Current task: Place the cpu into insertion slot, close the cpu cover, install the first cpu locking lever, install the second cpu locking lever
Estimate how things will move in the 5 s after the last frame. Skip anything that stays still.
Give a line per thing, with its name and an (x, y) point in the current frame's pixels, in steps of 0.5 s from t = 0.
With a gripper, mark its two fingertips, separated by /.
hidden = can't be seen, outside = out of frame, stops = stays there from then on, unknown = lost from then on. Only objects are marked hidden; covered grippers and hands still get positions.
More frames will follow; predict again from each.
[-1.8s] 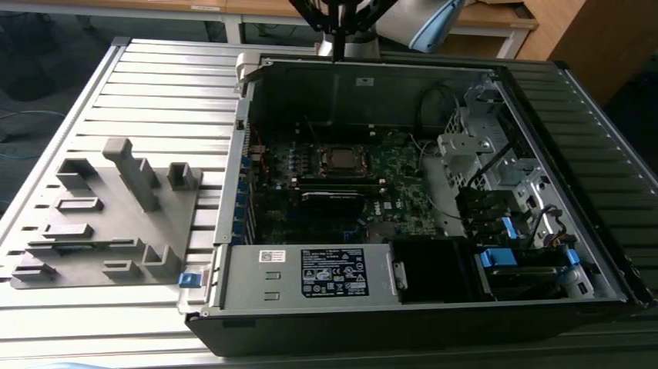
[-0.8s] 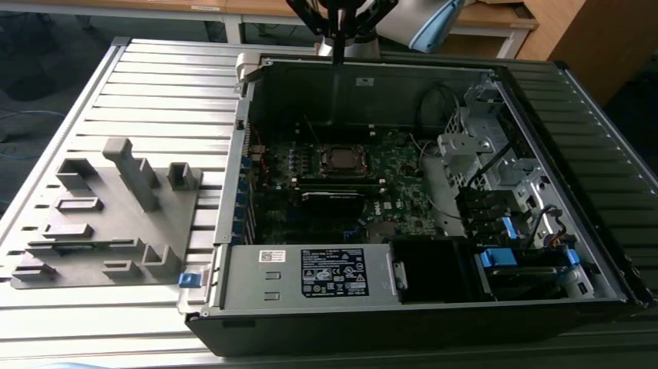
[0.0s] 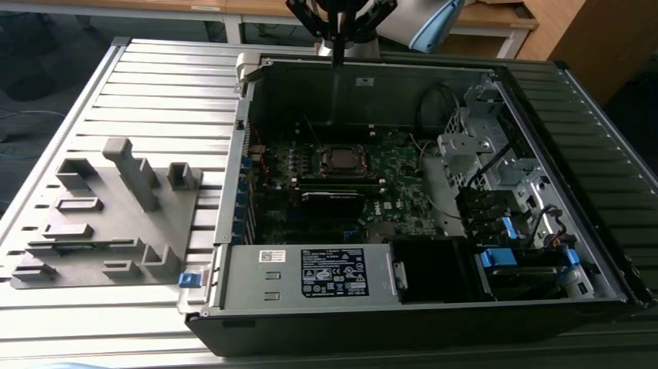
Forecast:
gripper: (338, 69)/(337, 69) (337, 74)/(337, 74) (337, 79)/(337, 79) (337, 80)/(336, 80) (336, 85)/(336, 85) (336, 89)/(336, 89) (336, 89)/(336, 89) stops

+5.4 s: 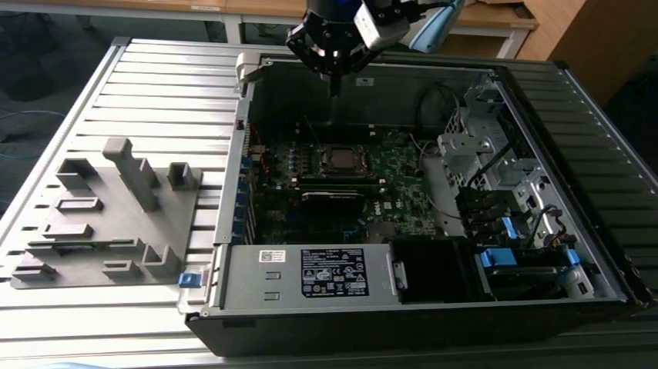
gripper: (336, 96)/(335, 96) (335, 100)/(335, 100) (335, 105)/(334, 105) (334, 109)/(334, 109) (334, 113)/(334, 113) (334, 117)/(333, 117) (333, 120)/(333, 120) (335, 121)/(335, 121) (335, 125)/(335, 125) stops

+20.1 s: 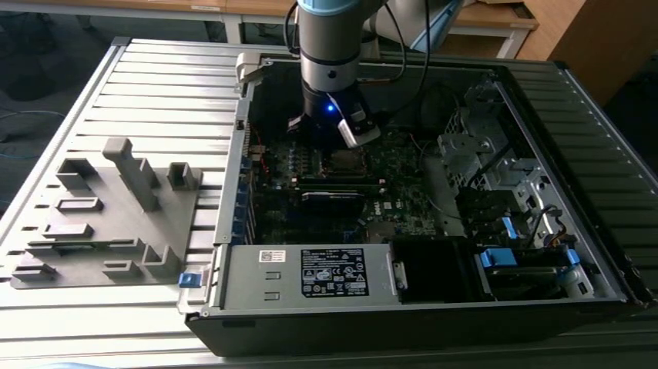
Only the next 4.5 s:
gripper: (330, 158)/(330, 158) (330, 157)/(330, 157) (331, 155)/(330, 155) (331, 154)/(331, 154) (337, 154)/(336, 154) (343, 154)/(343, 154) stops

